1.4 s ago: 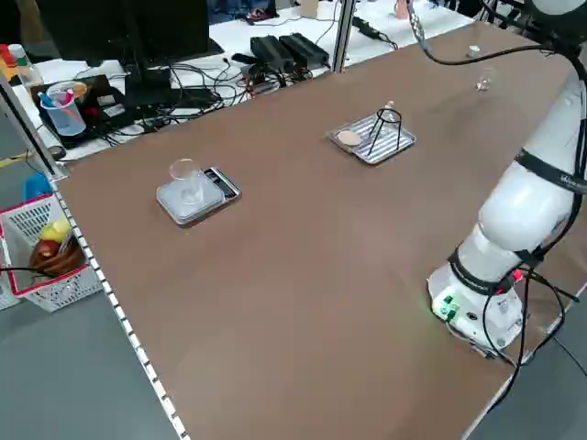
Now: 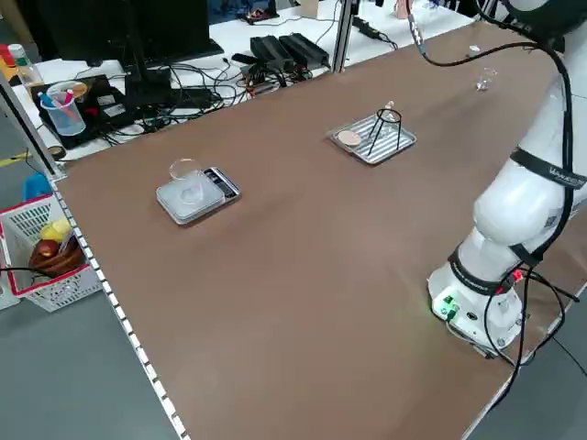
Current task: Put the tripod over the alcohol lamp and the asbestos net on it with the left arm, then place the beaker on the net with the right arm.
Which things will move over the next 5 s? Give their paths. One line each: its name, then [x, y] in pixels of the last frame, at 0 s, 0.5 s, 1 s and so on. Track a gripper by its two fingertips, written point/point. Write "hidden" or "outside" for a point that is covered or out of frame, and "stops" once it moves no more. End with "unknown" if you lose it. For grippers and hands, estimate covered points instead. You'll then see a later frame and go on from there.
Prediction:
left gripper: outside outside [365, 63]/[386, 58] [371, 73]/[391, 67] [376, 86]/[395, 81] [378, 98]/[396, 93] [380, 110]/[396, 104] [380, 111]/[395, 106] stops

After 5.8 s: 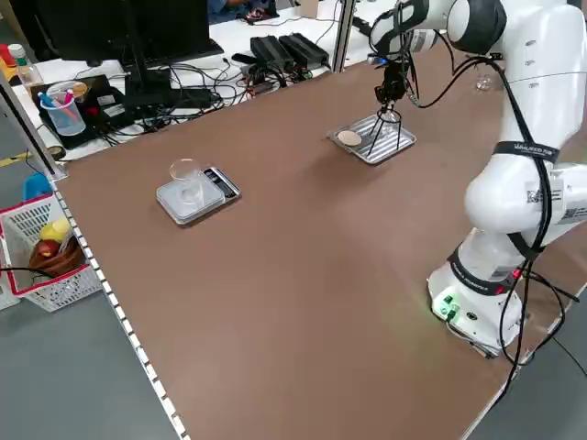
glass alcohol lamp: [383, 122] [385, 114] [394, 109] [416, 106] [437, 103] [444, 110] stops
left gripper: [383, 111]/[392, 108] [384, 105]/[392, 101] [393, 100]/[401, 96] [415, 97]/[424, 93] [437, 94]/[446, 91] [444, 103]/[452, 98] [443, 101]/[453, 97] [441, 97]/[453, 92] [438, 93]/[452, 88] [414, 73]/[421, 66] [397, 79]/[401, 73]

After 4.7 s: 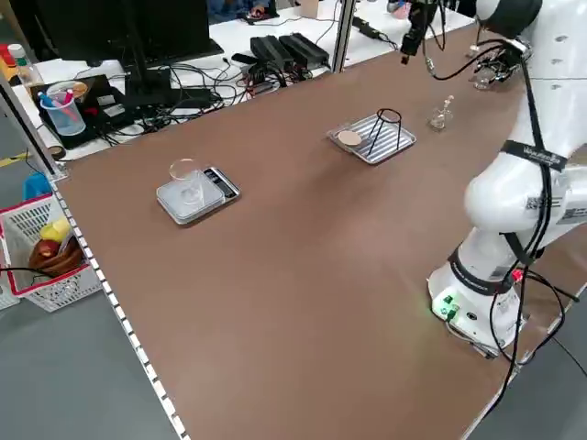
black wire tripod: [386, 129] [386, 129] [386, 129] [386, 129] [386, 129] [386, 129] [386, 129] [387, 127] [392, 114] [396, 100] [409, 90]
left gripper: [405, 64]/[408, 58] [392, 90]/[396, 84] [383, 111]/[386, 106] [384, 118]/[388, 112] [386, 126]/[390, 118] [386, 129]/[390, 122] [387, 129]/[390, 123] [388, 126]/[391, 121] [391, 112]/[394, 107] [395, 98]/[398, 94] [408, 88]/[410, 83]

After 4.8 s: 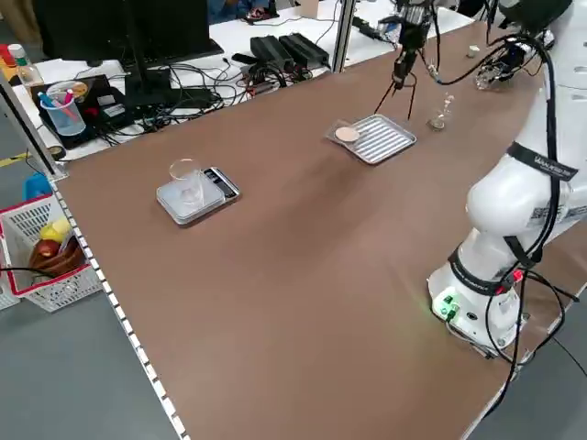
black wire tripod: [399, 93] [425, 86] [443, 90] [455, 95] [452, 100] [449, 103] [447, 105] [446, 106] stops
left gripper: [397, 90]/[400, 85] [423, 84]/[426, 80] [442, 87]/[444, 82] [454, 91]/[457, 86] [451, 97]/[454, 92] [449, 100]/[452, 95] [447, 102]/[450, 97] [446, 103]/[449, 99] stops

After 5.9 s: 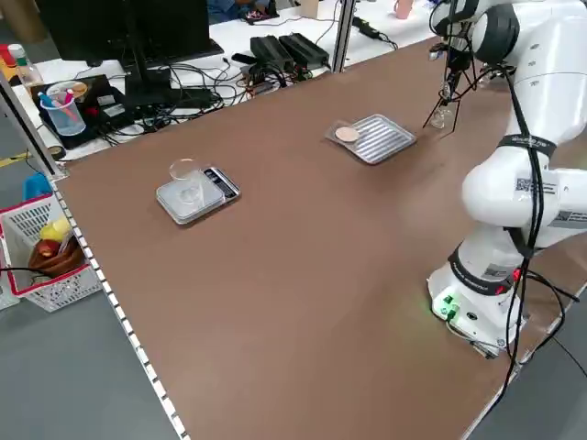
left gripper: [444, 106]/[449, 99] [445, 101]/[450, 93] [429, 89]/[433, 81] [388, 68]/[391, 61] [351, 61]/[349, 54] [331, 78]/[328, 70] [324, 97]/[336, 85] [326, 115]/[338, 102] [329, 132]/[340, 119] [331, 143]/[342, 130] [334, 144]/[344, 132]

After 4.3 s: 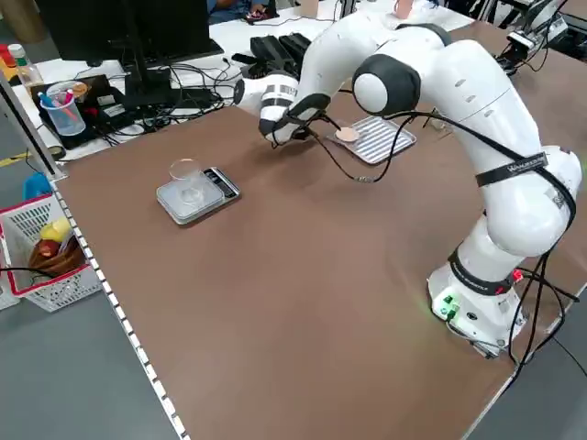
square asbestos net: [347, 134] [347, 134] [347, 134] [347, 134] [347, 134] [344, 121] hidden hidden hidden hidden hidden
left gripper: [330, 143]/[341, 129] [333, 144]/[343, 131] [336, 143]/[345, 133] [338, 141]/[345, 133] [339, 138]/[345, 133] [336, 121]/[341, 118] [351, 110]/[356, 106] [370, 100]/[375, 96] [407, 85]/[412, 81] [431, 83]/[435, 80] [440, 91]/[445, 87]

